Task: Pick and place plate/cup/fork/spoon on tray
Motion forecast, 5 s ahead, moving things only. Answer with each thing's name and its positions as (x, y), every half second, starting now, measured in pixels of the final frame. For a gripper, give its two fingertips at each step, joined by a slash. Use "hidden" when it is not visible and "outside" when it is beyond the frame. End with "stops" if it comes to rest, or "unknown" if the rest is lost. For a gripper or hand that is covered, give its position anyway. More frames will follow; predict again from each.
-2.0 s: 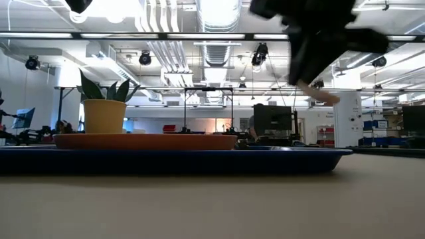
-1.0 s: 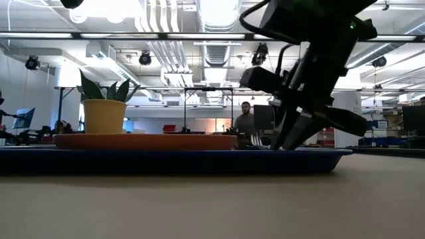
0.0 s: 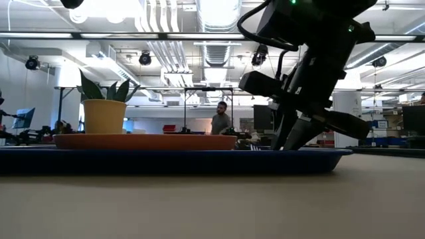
robot's right gripper: (275, 161)/(278, 162) (278, 162)/(281, 163) (285, 165)/(289, 166) (273, 156)/(288, 163) (275, 102)/(286, 104) (273, 127)/(281, 128) (280, 145)/(288, 147) (270, 144)/(277, 147) (268, 147)/(275, 150) (264, 151)/(271, 154) (270, 159)/(274, 161)

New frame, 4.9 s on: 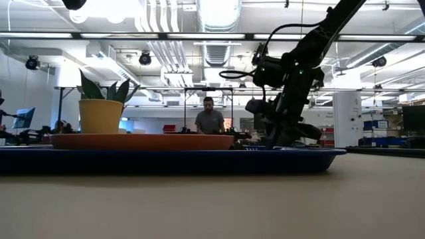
fork with wooden handle: (276, 158) (287, 160) hidden hidden hidden hidden hidden hidden hidden hidden hidden
blue tray: (151, 161) (158, 163) (186, 169) (203, 170) (209, 169) (228, 167) (246, 166) (266, 165) stops
orange plate: (142, 143) (144, 143) (163, 143) (177, 143) (184, 143) (209, 143) (234, 143) (252, 143) stops
yellow cup: (100, 123) (95, 121) (96, 119) (108, 119) (116, 120) (136, 121) (157, 123) (168, 123) stops
robot's left gripper: outside outside outside outside outside outside outside outside (111, 2)/outside (116, 44)/(117, 43) (126, 96)/(126, 96)
robot's right gripper: (266, 157)/(272, 160) (274, 161)/(276, 162) (297, 172)/(299, 172) (320, 186)/(323, 186) (323, 185)/(327, 185) (337, 182)/(341, 181) (352, 173)/(356, 173) (330, 147)/(340, 147) (315, 111)/(321, 113) (298, 91)/(298, 91) (296, 87)/(296, 87)

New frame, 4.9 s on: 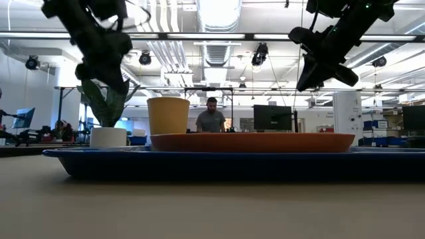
orange plate: (252, 143) (252, 143) (252, 143) (252, 143) (252, 143) (252, 143) (254, 143) (255, 143) (255, 143) (258, 143) (262, 143)
yellow cup: (168, 123) (168, 123) (168, 123) (168, 123) (177, 122) (175, 123) (168, 132) (166, 134) (166, 134) (168, 134) (171, 134)
robot's left gripper: (126, 88)/(126, 88) (137, 115)/(137, 115) (136, 130)/(137, 130) (141, 132)/(147, 129) (142, 149)/(150, 146) (142, 152)/(150, 149) (152, 117)/(160, 110) (147, 79)/(149, 62) (144, 111)/(143, 102) (149, 115)/(145, 116) (157, 125)/(154, 127)
robot's right gripper: (296, 89)/(296, 89) (297, 83)/(297, 83) (297, 82)/(297, 82) (297, 81)/(297, 81) (297, 81)/(297, 81) (297, 81)/(297, 81) (297, 81)/(297, 81) (297, 80)/(297, 81) (297, 80)/(297, 80) (296, 79)/(296, 80) (294, 77)/(294, 77)

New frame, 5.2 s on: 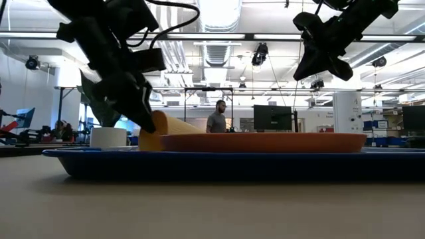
orange plate: (263, 143) (307, 143) stops
yellow cup: (173, 134) (172, 96) (148, 55) (140, 94) (167, 96) (163, 111) (160, 119) (159, 125) (160, 125) (166, 119) (167, 119)
robot's left gripper: (158, 129)/(155, 131) (157, 91)/(157, 91) (143, 42)/(143, 42) (143, 81)/(143, 81) (165, 84)/(165, 84) (159, 103)/(159, 103) (161, 105)/(161, 105) (160, 117)/(160, 117) (162, 117)/(162, 117) (166, 107)/(166, 107) (168, 108)/(168, 108)

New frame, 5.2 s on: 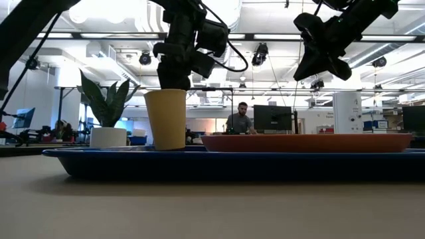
orange plate: (306, 143) (306, 143) (306, 143) (306, 143) (306, 143) (306, 143) (302, 143) (296, 143) (295, 143) (295, 143) (287, 143)
yellow cup: (166, 119) (156, 125) stops
robot's left gripper: (168, 108)/(168, 108) (161, 114)/(160, 114) (164, 118)/(160, 114) (172, 99)/(170, 94) (182, 36)/(183, 26) outside outside outside outside outside outside
robot's right gripper: (293, 77)/(293, 77) (293, 77)/(293, 77) (293, 77)/(293, 77) (293, 77)/(294, 77) (296, 103)/(296, 103) (341, 113)/(341, 113) (375, 132)/(375, 132) (363, 137)/(363, 137) (347, 120)/(347, 120) (370, 137)/(370, 137) (354, 144)/(354, 144)

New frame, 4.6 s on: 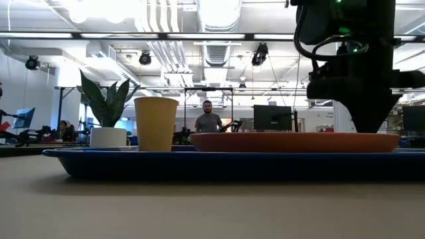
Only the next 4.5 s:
blue tray: (266, 165) (266, 165) (266, 165) (263, 165) (249, 165) (244, 165) stops
orange plate: (295, 143) (286, 143) (276, 143) (267, 143) (253, 143) (233, 143) (223, 143) (220, 143) (217, 143) (216, 143)
yellow cup: (156, 125) (156, 125) (156, 125) (155, 125) (148, 125) stops
robot's right gripper: (368, 140)/(368, 140) (348, 144)/(348, 144) (328, 140)/(328, 140) (346, 150)/(346, 150) (325, 160)/(325, 160) (312, 153)/(312, 153) (298, 141)/(298, 141) (304, 145)/(304, 145) (293, 149)/(293, 149) (295, 148)/(295, 148)

